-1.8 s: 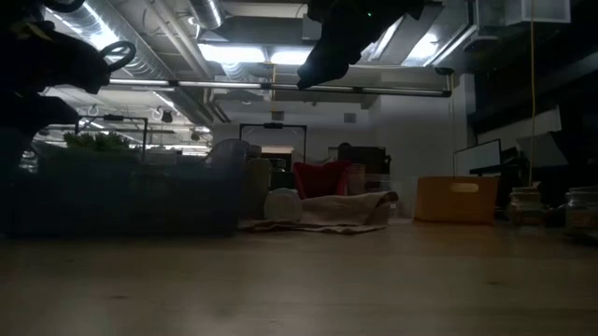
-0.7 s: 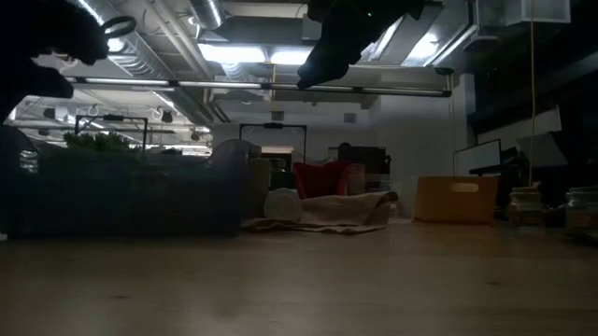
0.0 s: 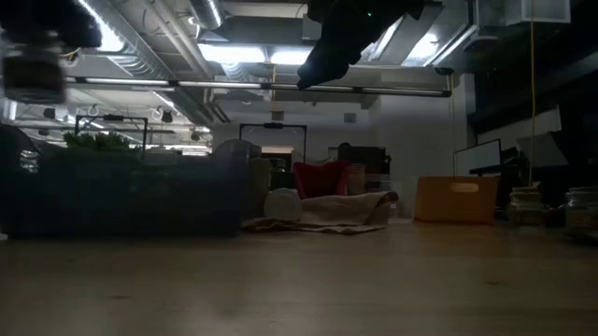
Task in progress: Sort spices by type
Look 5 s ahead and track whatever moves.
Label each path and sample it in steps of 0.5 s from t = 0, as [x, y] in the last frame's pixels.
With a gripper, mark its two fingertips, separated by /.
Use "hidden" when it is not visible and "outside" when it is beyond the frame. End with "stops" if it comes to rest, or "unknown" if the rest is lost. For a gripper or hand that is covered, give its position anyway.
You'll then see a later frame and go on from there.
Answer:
squat glass jar of brown spice: [34, 68] [110, 118] [107, 145] [104, 172] [101, 194] stops
robot's left gripper: [37, 60]/[16, 38] [107, 105]/[95, 92] [96, 148]/[83, 138] [92, 179]/[72, 172] [99, 179]/[82, 173] [99, 180]/[84, 173] [108, 179]/[94, 172] [117, 166]/[100, 151] [45, 95]/[32, 61] outside outside

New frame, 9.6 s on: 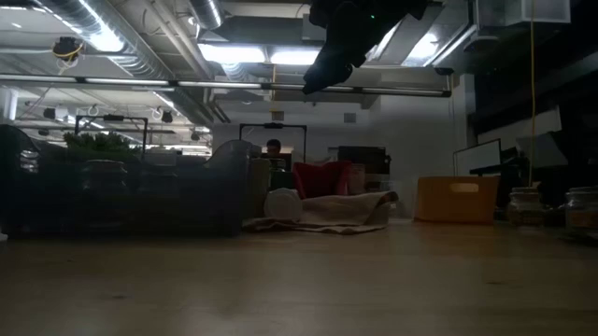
robot's left gripper: outside outside outside outside outside outside outside outside outside outside [98, 24]/outside

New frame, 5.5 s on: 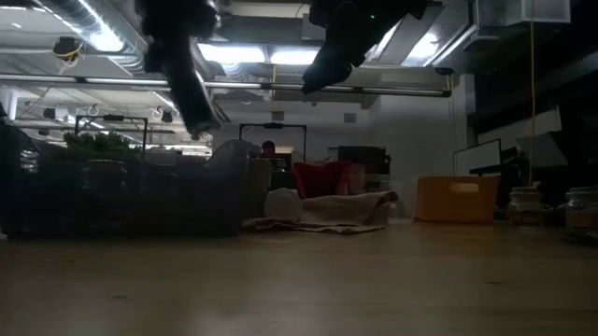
slim dark spice bottle: [191, 96] [226, 115] [233, 155] hidden hidden hidden hidden hidden hidden hidden hidden
robot's left gripper: [183, 85]/[187, 69] [221, 104]/[226, 94] [224, 134]/[230, 129] [232, 162]/[239, 159] [241, 167]/[247, 165] [243, 163]/[251, 162] [241, 128]/[248, 122] [244, 92]/[251, 80] [252, 73]/[258, 57] [257, 63]/[261, 46] [259, 53]/[261, 34]
robot's right gripper: [301, 73]/[301, 85] [301, 73]/[301, 85] [301, 73]/[301, 85] [301, 73]/[301, 85] [301, 73]/[301, 85] [301, 73]/[302, 85] [316, 79]/[303, 85] [332, 87]/[292, 73] [314, 165]/[269, 141] [299, 201]/[257, 176] [291, 208]/[262, 191]

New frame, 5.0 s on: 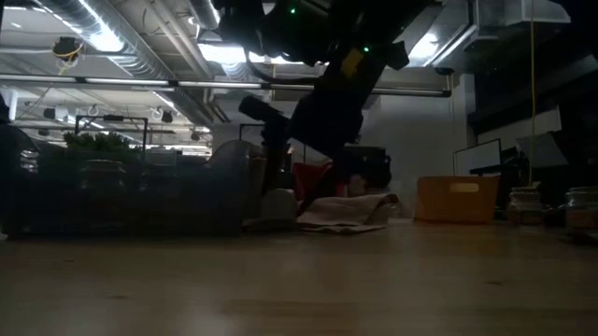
spice bottle with white lid: [279, 206] [278, 206] [279, 206] [282, 205] [290, 201] [306, 185] [312, 135] [279, 108] [239, 121] [199, 133] [197, 181]
robot's left gripper: [259, 53]/[261, 34] [259, 49]/[260, 28] [259, 49]/[260, 28] [233, 6]/outside outside outside outside [179, 21]/[175, 1] [182, 48]/[179, 32] [173, 58]/[169, 42] [171, 55]/[167, 38]
robot's right gripper: [291, 208]/[262, 191] [289, 210]/[256, 189] [286, 217]/[258, 199] [289, 212]/[261, 195] [291, 206]/[266, 186] [313, 200]/[291, 181] [303, 126]/[290, 109] [243, 19]/[246, 16] [209, 24]/[218, 35] [190, 87]/[201, 93] [186, 129]/[197, 132]

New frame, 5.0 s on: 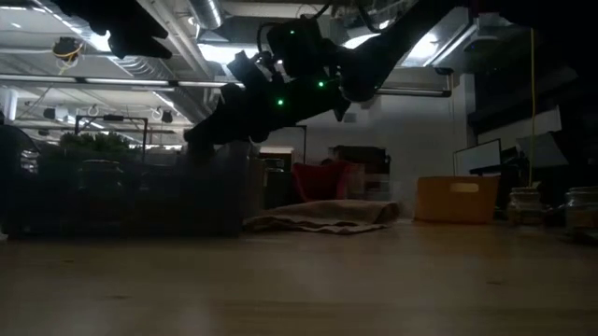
small glass jar of tan spice: [526, 206] [526, 206] [526, 206] [526, 206] [526, 206] [526, 206] [526, 206] [524, 206] [513, 203] [425, 138] [338, 74]
robot's left gripper: [171, 55]/[167, 38] [171, 55]/[167, 38] [170, 55]/[167, 38] [171, 55]/[167, 38] [199, 58]/[197, 41] stops
robot's right gripper: [186, 129]/[197, 132] [185, 131]/[197, 134] [184, 125]/[201, 132] [231, 65]/[242, 80] [369, 57]/[380, 77] [475, 126]/[486, 127] [534, 178]/[540, 169] [521, 205]/[532, 196] [520, 204]/[528, 200] [425, 147]/[437, 157] [311, 34]/[318, 59]

